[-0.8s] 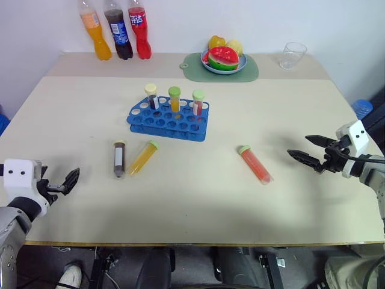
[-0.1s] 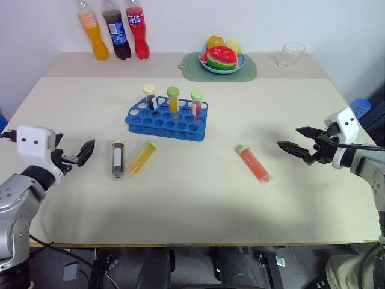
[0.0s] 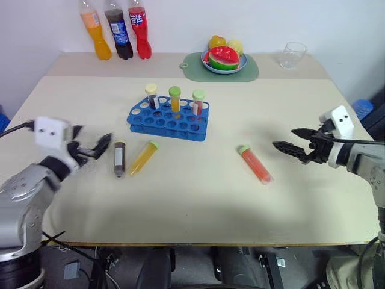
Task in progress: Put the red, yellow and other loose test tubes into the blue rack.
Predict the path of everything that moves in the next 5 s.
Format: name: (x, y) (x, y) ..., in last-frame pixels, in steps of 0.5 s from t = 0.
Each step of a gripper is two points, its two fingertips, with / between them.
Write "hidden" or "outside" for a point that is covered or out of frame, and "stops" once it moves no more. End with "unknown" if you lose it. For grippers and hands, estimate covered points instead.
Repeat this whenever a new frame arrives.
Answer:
red test tube with green cap: (255, 164) (255, 164) (255, 163) (254, 161) (204, 121) (191, 112) (190, 118) (189, 120) (189, 120) (189, 120) (196, 120)
yellow test tube with green cap: (142, 158) (142, 158) (142, 158) (142, 158) (142, 158) (142, 158) (139, 159) (138, 160) (138, 160) (139, 150) (150, 114)
left gripper: (83, 126)/(112, 133) (180, 159)/(194, 184) (186, 163)/(200, 190) (191, 168)/(206, 196) (156, 142)/(178, 158) (147, 139)/(170, 152) (145, 139)/(169, 151) (138, 128)/(160, 137) (133, 145)/(154, 156) (132, 146)/(147, 154) (144, 114)/(158, 117)
right gripper: (272, 143)/(291, 131) (253, 155)/(257, 152) (250, 158)/(256, 153) (248, 161)/(254, 155) (196, 120)/(208, 114) (183, 110)/(195, 105) (179, 113)/(195, 105) (191, 99)/(213, 84) (197, 148)/(206, 121) (195, 168)/(202, 138) (185, 169)/(194, 141)

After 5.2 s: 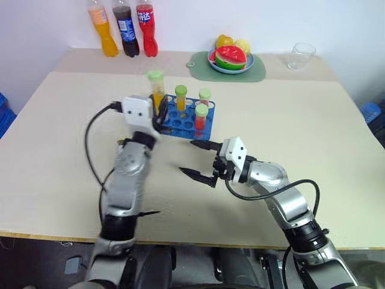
yellow test tube with green cap: (158, 93) (166, 99) (172, 107) (172, 110) (171, 115) stops
dark brown test tube with cream cap: (122, 157) (119, 159) (119, 159) (118, 159) (117, 159) (121, 150) (133, 125) (144, 100) (146, 99) (145, 104) (145, 114)
left gripper: (152, 95)/(167, 95) (159, 98)/(173, 98) (165, 107)/(177, 106) (151, 113)/(166, 113) (113, 124)/(135, 127) (105, 131)/(129, 134) (121, 112)/(140, 115) (137, 93)/(152, 95) (139, 93)/(152, 93) (139, 97)/(152, 96) (134, 100)/(155, 98)

